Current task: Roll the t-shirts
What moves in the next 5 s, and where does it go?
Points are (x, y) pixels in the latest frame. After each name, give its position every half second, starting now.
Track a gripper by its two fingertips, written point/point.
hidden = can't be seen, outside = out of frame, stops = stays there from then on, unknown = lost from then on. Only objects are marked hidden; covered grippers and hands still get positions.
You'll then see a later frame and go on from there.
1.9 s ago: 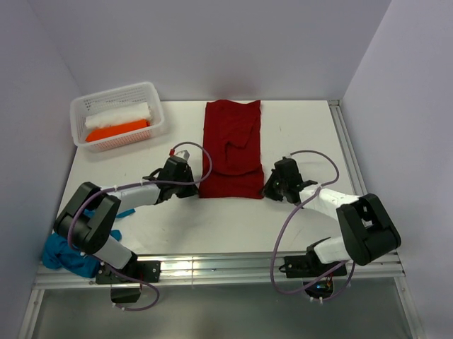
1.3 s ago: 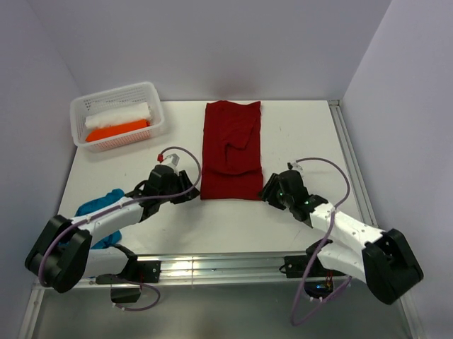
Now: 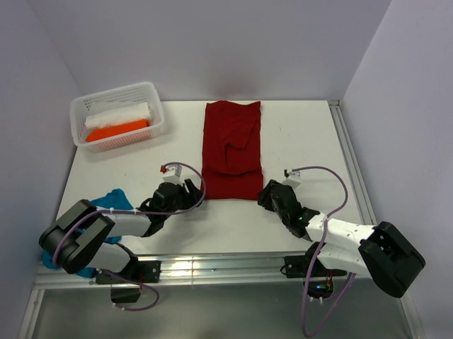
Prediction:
dark red t-shirt: (232, 151) (232, 151) (232, 151) (231, 153) (230, 157) (228, 159) (228, 161) (228, 156) (227, 161) (227, 171) (227, 171)
robot's left gripper: (193, 195)/(205, 193) (196, 194)/(206, 193) (205, 193)/(207, 193) (206, 189)/(206, 189) (201, 197)/(201, 197) (197, 194)/(197, 194) (195, 201)/(195, 201) (196, 186)/(196, 186) (194, 191)/(194, 191) (192, 216)/(192, 216) (193, 207)/(193, 207)
robot's right gripper: (258, 193)/(266, 195) (259, 196)/(265, 198) (258, 195)/(259, 196) (258, 192)/(258, 192) (260, 197)/(260, 197) (258, 198)/(258, 198) (259, 202)/(259, 202) (257, 191)/(257, 191) (256, 192)/(256, 192) (259, 216)/(259, 216) (259, 211)/(259, 211)

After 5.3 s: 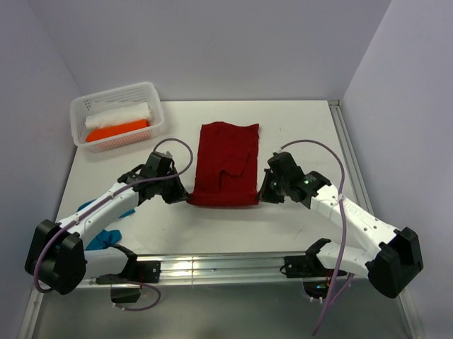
robot's left gripper: (190, 197)/(190, 197) (190, 183)/(190, 183) (193, 175)/(193, 175) (197, 168)/(197, 168) (198, 166)/(198, 166) (192, 166)/(203, 160) (187, 154)/(204, 146) (205, 159)/(212, 156) (206, 160)/(212, 157) (205, 147)/(220, 145) (214, 181)/(224, 178)
robot's right gripper: (257, 198)/(257, 198) (257, 185)/(257, 185) (259, 179)/(259, 179) (260, 171)/(260, 171) (258, 166)/(258, 166) (255, 160)/(261, 163) (254, 152)/(259, 154) (245, 158)/(245, 158) (253, 165)/(253, 165) (247, 156)/(247, 156) (232, 179)/(232, 179)

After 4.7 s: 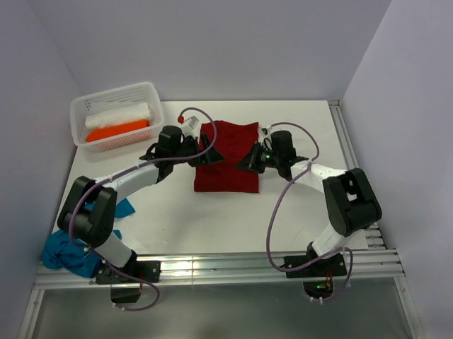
robot's left gripper: (213, 160)/(224, 158) (214, 184)/(224, 181) (209, 174)/(223, 174) (190, 190)/(207, 191) (175, 189)/(191, 188) (177, 194)/(194, 193) (183, 191)/(199, 192) (188, 188)/(202, 189) (191, 189)/(202, 190) (200, 188)/(200, 188) (204, 192)/(204, 192)
robot's right gripper: (235, 166)/(235, 166) (233, 184)/(233, 184) (238, 177)/(240, 178) (245, 189)/(250, 189) (249, 195)/(263, 196) (250, 191)/(259, 191) (255, 191)/(255, 191) (253, 190)/(253, 190) (253, 190)/(253, 190) (253, 190)/(253, 190) (256, 195)/(256, 195)

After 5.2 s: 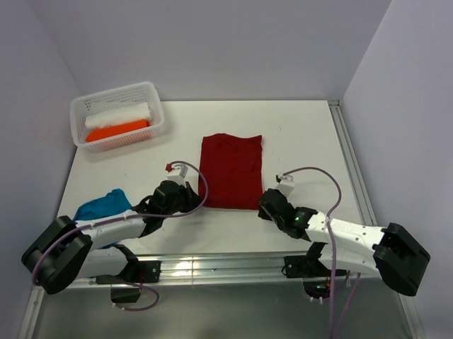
dark red t-shirt: (231, 172) (231, 183) (234, 181) (235, 178) (237, 175) (238, 172) (234, 172) (234, 182) stops
robot's left gripper: (202, 199)/(202, 199) (198, 211)/(198, 211) (196, 201)/(196, 201) (198, 192)/(198, 192) (202, 179)/(202, 179) (206, 171)/(206, 171) (208, 165)/(208, 165) (206, 161)/(214, 158) (191, 136)/(211, 132) (176, 172)/(194, 164) (173, 171)/(191, 163)
robot's right gripper: (260, 206)/(260, 206) (262, 217)/(262, 217) (263, 207)/(263, 207) (267, 201)/(267, 201) (270, 192)/(270, 192) (271, 180)/(271, 180) (262, 189)/(262, 189) (248, 207)/(252, 207) (244, 196)/(262, 195) (212, 203)/(230, 192) (214, 201)/(231, 188)

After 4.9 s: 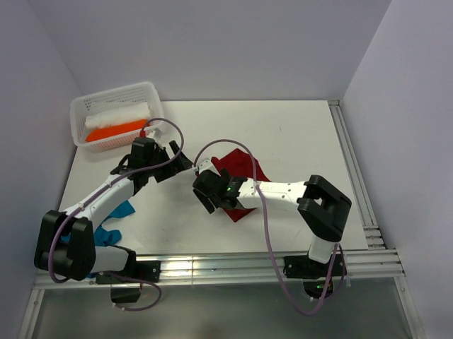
robot's left gripper: (175, 173)/(192, 165) (177, 181)/(192, 170) (189, 184)/(202, 173) (198, 174)/(209, 164) (204, 172)/(211, 165) (209, 170)/(210, 169) (210, 170)/(210, 170) (212, 167)/(212, 167) (206, 170)/(212, 165) (191, 159)/(202, 149) (195, 175)/(206, 167)
robot's right gripper: (212, 202)/(229, 190) (212, 199)/(229, 185) (213, 200)/(230, 187) (213, 200)/(231, 188) (212, 199)/(229, 188) (213, 199)/(231, 187) (212, 196)/(230, 183) (220, 192)/(233, 181) (225, 189)/(227, 188) (226, 191)/(227, 190) (225, 195)/(226, 195)

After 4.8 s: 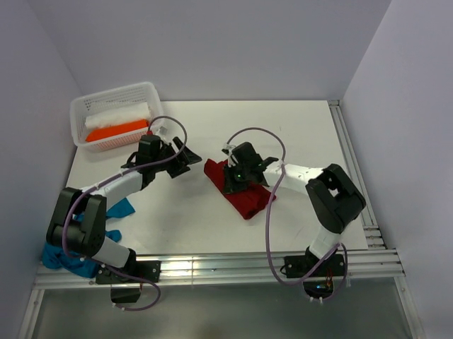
robot's left gripper: (190, 168)/(201, 159) (201, 180)/(214, 175) (202, 183)/(216, 178) (206, 175)/(219, 171) (210, 169)/(220, 166) (211, 172)/(220, 169) (218, 172)/(219, 171) stops
robot's right gripper: (224, 192)/(226, 191) (225, 195)/(226, 195) (225, 195)/(226, 195) (225, 194)/(226, 195) (225, 194)/(226, 195) (225, 194)/(226, 195) (225, 194)/(227, 195) (230, 190)/(240, 192) (247, 200)/(251, 200) (245, 207)/(245, 207) (238, 208)/(242, 209)

